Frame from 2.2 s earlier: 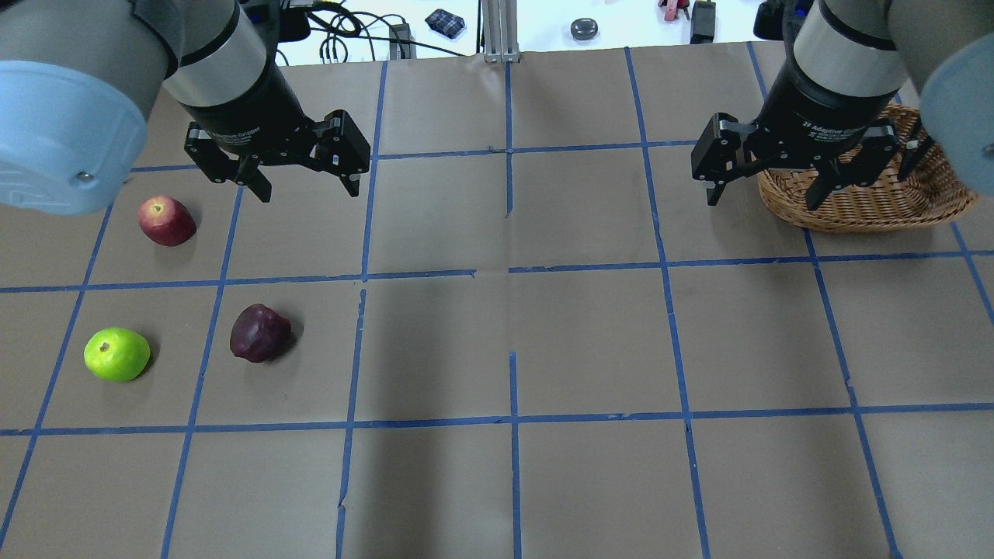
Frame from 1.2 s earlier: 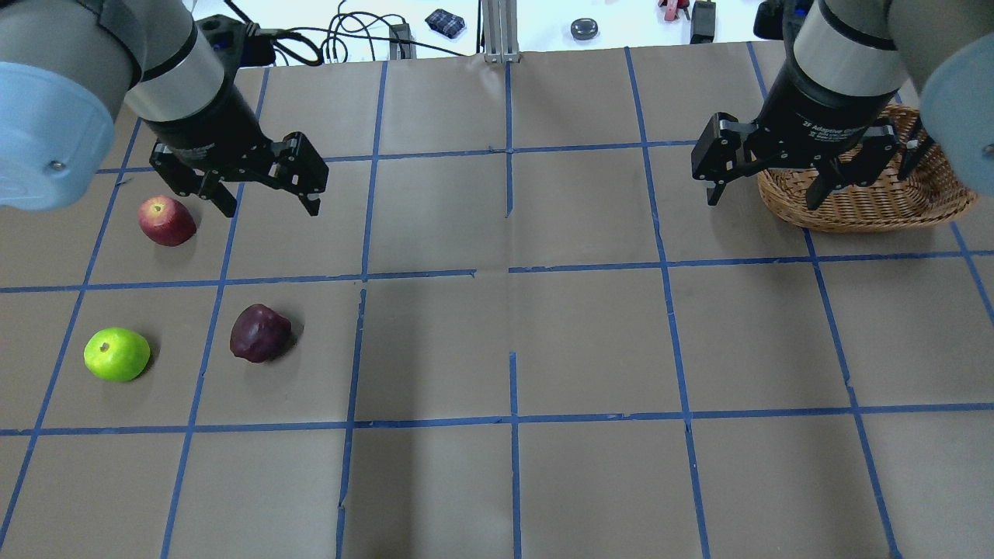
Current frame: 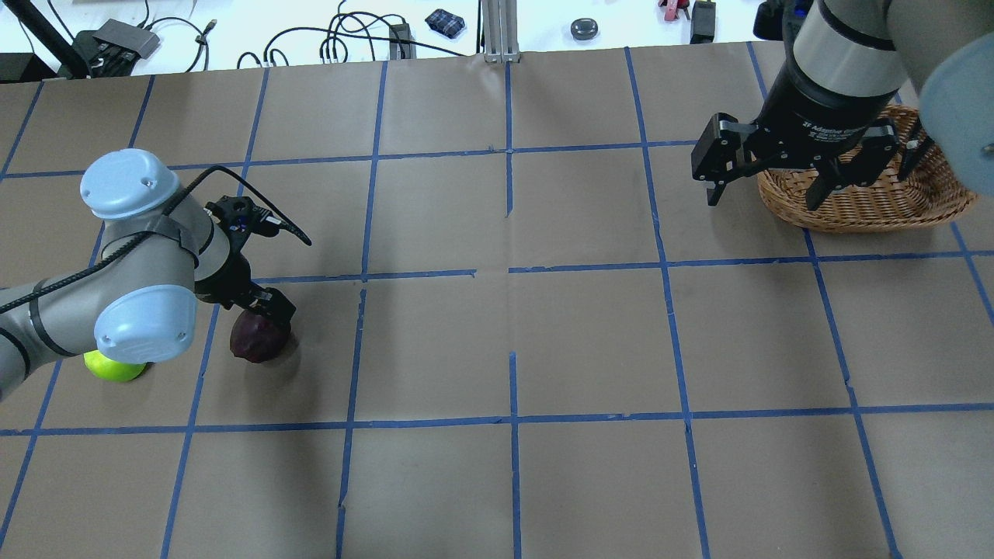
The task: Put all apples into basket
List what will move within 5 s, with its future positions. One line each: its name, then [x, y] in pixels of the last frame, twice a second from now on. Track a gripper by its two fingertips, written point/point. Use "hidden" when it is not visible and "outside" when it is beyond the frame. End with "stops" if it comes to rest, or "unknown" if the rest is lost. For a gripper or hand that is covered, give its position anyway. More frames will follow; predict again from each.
dark purple apple: [259, 334] [261, 334] [262, 325] [341, 292] [438, 268] [507, 263] [509, 257] [502, 261] [507, 261] stops
robot's left gripper: [242, 311]/[290, 330] [248, 324]/[294, 342] [251, 318]/[291, 330] [303, 279]/[347, 281] [431, 265]/[477, 258] [486, 263]/[529, 256] [468, 245]/[523, 234] [350, 212]/[408, 203] [184, 220]/[245, 227] [86, 277]/[137, 293] [82, 327]/[126, 344]
robot's right gripper: [714, 199]/[804, 203] [714, 198]/[804, 203] [714, 198]/[805, 203] [721, 197]/[812, 202] [723, 200]/[813, 205] [717, 198]/[802, 201] [709, 178]/[789, 181] [670, 182]/[741, 186] [544, 211]/[605, 216] [499, 254]/[554, 254] [489, 267]/[542, 268]

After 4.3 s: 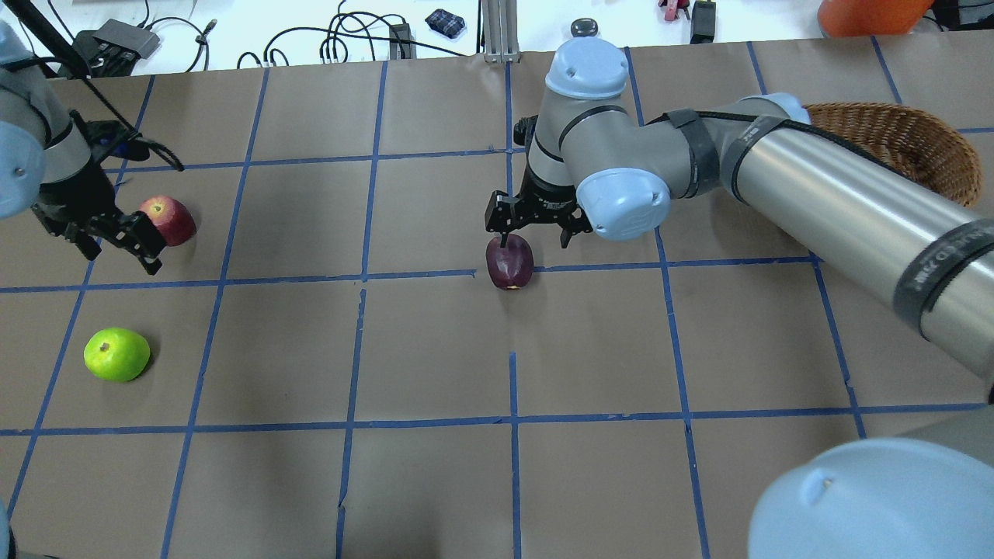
dark purple apple: [509, 261] [512, 259] [514, 257] [566, 236] [687, 188] [808, 140] [876, 129] [898, 148] [915, 163] stops
green apple: [116, 354] [118, 355] [120, 356] [148, 348] [212, 326] [276, 304] [352, 290] [437, 283] [502, 277] stops
robot's left gripper: [101, 256]/[157, 270] [80, 312]/[125, 330] [95, 342]/[137, 359] [108, 348]/[146, 363] [119, 330]/[160, 337] [239, 299]/[288, 295] [400, 286]/[448, 269] [471, 286]/[514, 266] [474, 277]/[523, 253] [388, 239]/[442, 220] [236, 219]/[295, 215]
robot's right gripper: [507, 243]/[563, 244] [490, 262]/[544, 263] [489, 267]/[539, 268] [501, 237]/[544, 239] [612, 137]/[660, 140] [795, 113]/[846, 109] [880, 146]/[928, 141] [886, 171]/[932, 166] [900, 157]/[961, 148] [822, 122]/[882, 109] [635, 148]/[693, 145]

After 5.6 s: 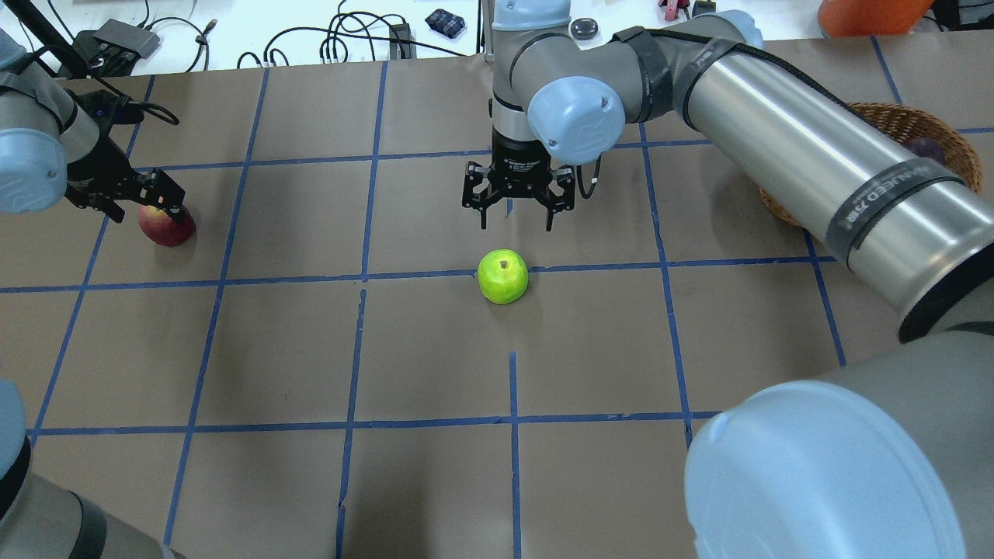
green apple: [502, 276] [502, 276] [502, 276] [543, 238] [649, 153] [790, 132] [848, 150] [864, 170] [864, 172] hidden hidden
red apple: [166, 220] [166, 220] [166, 220] [173, 222] [189, 227] [317, 238] [457, 254] [510, 270] stops
robot's left gripper: [126, 218]/[181, 218] [130, 205]/[182, 209] [141, 215]/[190, 220] [149, 221]/[190, 224] [171, 229]/[212, 229] [293, 243]/[336, 230] [445, 266]/[487, 247] [487, 277]/[530, 263] [463, 243]/[519, 229] [391, 239]/[461, 233] [281, 221]/[359, 219]
robot's right gripper: [490, 226]/[548, 228] [474, 254]/[530, 256] [476, 272]/[530, 273] [481, 254]/[527, 258] [611, 154]/[663, 156] [783, 126]/[835, 122] [826, 147]/[874, 142] [840, 167]/[887, 164] [845, 158]/[903, 154] [746, 134]/[807, 131] [554, 184]/[615, 186]

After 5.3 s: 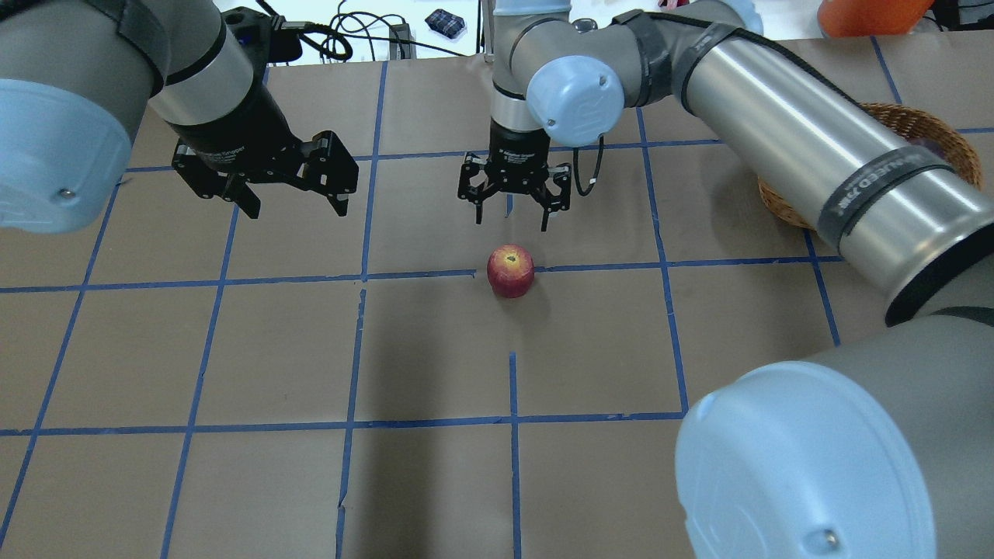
red apple: [511, 270] [507, 271] [503, 271] [501, 270] [508, 254] [657, 163] [780, 148] [820, 161] [817, 170] [814, 177] [811, 184]
robot's right gripper: [488, 219]/[547, 226] [473, 247]/[529, 253] [487, 260]/[540, 263] [476, 261]/[526, 268] [508, 223]/[550, 229] [630, 148]/[676, 152] [770, 135]/[818, 132] [797, 156]/[842, 152] [791, 167]/[843, 163] [806, 156]/[868, 150] [778, 155]/[853, 152]

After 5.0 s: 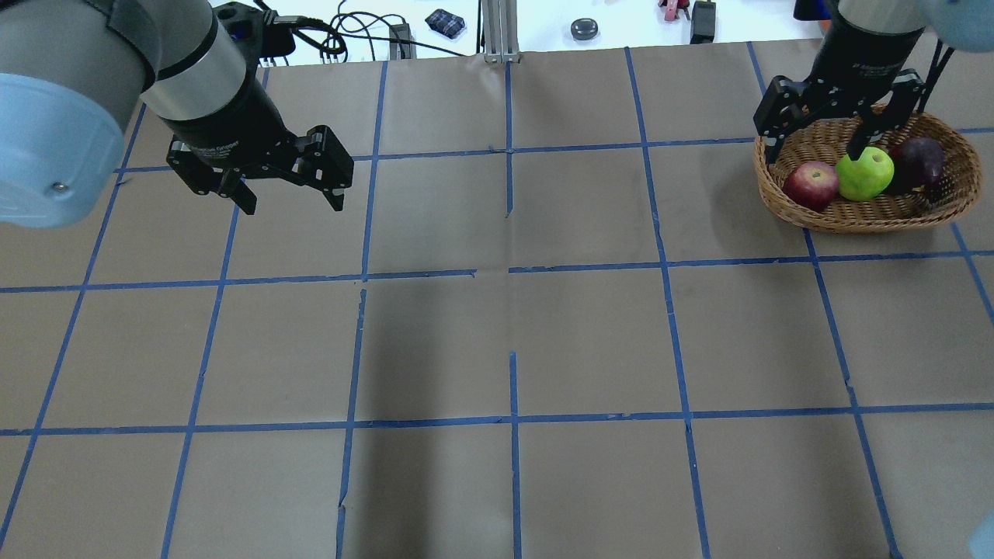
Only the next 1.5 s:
robot's right gripper: [772, 159]/[848, 156] [704, 201]/[788, 199] [710, 208]/[798, 207] [706, 207]/[795, 206]

